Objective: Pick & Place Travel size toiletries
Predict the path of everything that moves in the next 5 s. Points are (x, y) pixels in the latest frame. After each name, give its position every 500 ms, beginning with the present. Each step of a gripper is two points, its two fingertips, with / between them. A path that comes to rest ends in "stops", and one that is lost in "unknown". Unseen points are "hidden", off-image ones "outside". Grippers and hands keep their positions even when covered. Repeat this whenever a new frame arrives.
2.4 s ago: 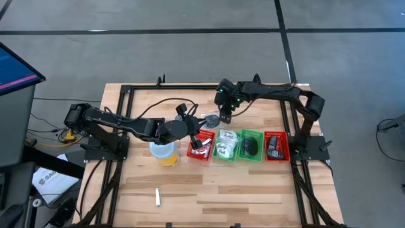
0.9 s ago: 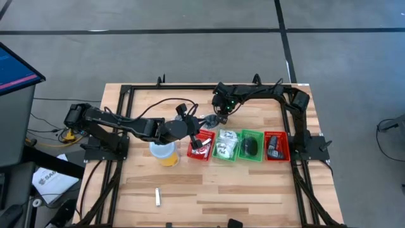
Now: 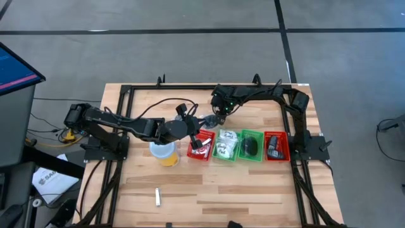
dark item in clear plastic bag: (211, 121) (211, 121) (211, 121) (211, 121) (211, 122) (212, 122) (213, 116) (221, 110) (239, 110) (249, 131) hidden
robot's right gripper: (218, 117)/(220, 113) (212, 118)/(213, 115) (210, 117)/(213, 112) (211, 120)/(215, 113) (213, 122)/(216, 117) (214, 120)/(214, 119) (216, 111)/(216, 111) (226, 106)/(226, 106) (245, 104)/(245, 104) (257, 128)/(257, 128) (264, 138)/(264, 138)

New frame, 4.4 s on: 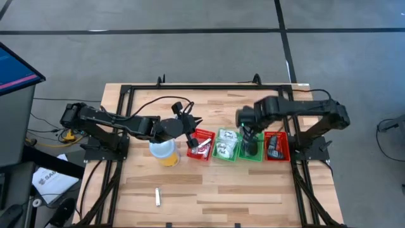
dark item in clear plastic bag: (249, 131) hidden hidden hidden (249, 143) stops
robot's left gripper: (202, 118)/(202, 119) (202, 118)/(202, 119) (202, 118)/(202, 119) (202, 118)/(202, 119) (202, 118)/(202, 119) (202, 118)/(202, 119) (196, 110)/(196, 111) (181, 146)/(180, 148) (167, 191)/(166, 192) (165, 210)/(164, 212) (166, 212)/(166, 213)
robot's right gripper: (254, 124)/(254, 124) (263, 137)/(263, 137) (258, 142)/(258, 142) (258, 143)/(258, 143) (258, 142)/(258, 142) (258, 144)/(261, 140) (260, 139)/(264, 135) (257, 143)/(260, 139) (255, 145)/(259, 141) stops

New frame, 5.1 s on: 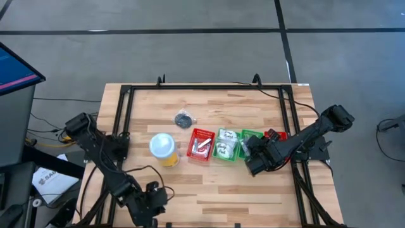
silver nail clipper: hidden hidden hidden hidden hidden hidden hidden hidden (186, 196) (195, 191) (202, 177)
robot's left gripper: (165, 212)/(165, 213) (155, 204)/(156, 204) (157, 198)/(160, 201) (153, 196)/(158, 201) (155, 198)/(161, 203) (155, 197)/(159, 200) (156, 197)/(157, 198) (160, 197)/(161, 198) (173, 202)/(174, 204) (190, 196)/(190, 197) (201, 184)/(201, 186)

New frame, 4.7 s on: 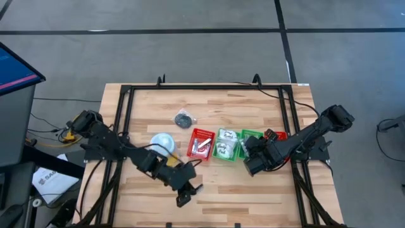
silver nail clipper: (201, 188) (203, 170) (205, 151) (208, 132) (207, 132) (207, 136) stops
robot's left gripper: (195, 192)/(195, 193) (203, 179)/(203, 180) (204, 154)/(205, 155) (203, 135)/(203, 136) (202, 132)/(203, 134) (202, 130)/(203, 133) (201, 120)/(202, 124) (188, 100)/(190, 103) (181, 99)/(183, 101) (178, 107)/(180, 109) (180, 113)/(182, 114)
robot's right gripper: (252, 146)/(255, 141) (252, 146)/(255, 141) (252, 145)/(255, 141) (252, 145)/(255, 141) (252, 145)/(255, 141) (252, 145)/(255, 141) (252, 145)/(255, 141) (249, 146)/(253, 142) (248, 144)/(251, 140) (244, 144)/(247, 139) (241, 143)/(244, 138)

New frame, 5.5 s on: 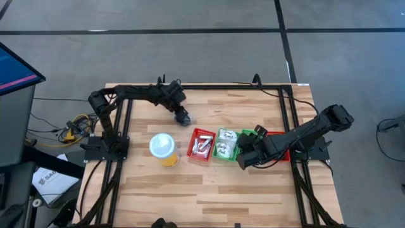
dark item in clear plastic bag: (184, 120) (184, 121) (184, 120) (184, 119) (184, 119) (184, 122) (184, 122) (183, 123) (183, 123) (181, 127) (180, 132)
robot's left gripper: (182, 112)/(183, 114) (183, 113)/(183, 113) (184, 109)/(185, 110) (184, 111)/(187, 115) (184, 112)/(186, 116) (184, 113)/(184, 113) (187, 111)/(189, 114) (185, 111)/(189, 117) (183, 116)/(184, 118) (183, 117)/(183, 117) (179, 121)/(181, 124)

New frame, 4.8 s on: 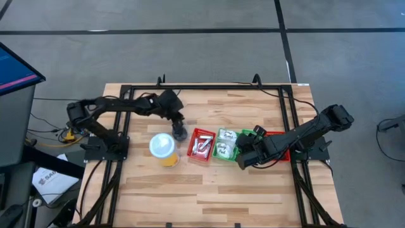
dark item in clear plastic bag: (180, 132) (180, 132) (180, 132) (179, 132) (180, 126) (184, 117) (187, 109) (187, 107) (188, 106) (191, 107) (193, 108)
robot's left gripper: (184, 117)/(185, 119) (176, 124)/(179, 129) (174, 128)/(176, 133) (175, 127)/(175, 127) (176, 120)/(176, 120) (179, 103)/(179, 103) (183, 100)/(183, 100) (181, 98)/(181, 98) (183, 99)/(183, 99) (184, 98)/(184, 98) (187, 101)/(187, 101)
robot's right gripper: (240, 143)/(243, 139) (240, 143)/(243, 139) (240, 144)/(242, 139) (239, 143)/(242, 139) (240, 142)/(243, 138) (234, 140)/(237, 136) (212, 129)/(215, 124) (201, 118)/(204, 114) (199, 114)/(201, 110) (197, 113)/(199, 109) (192, 109)/(194, 105)

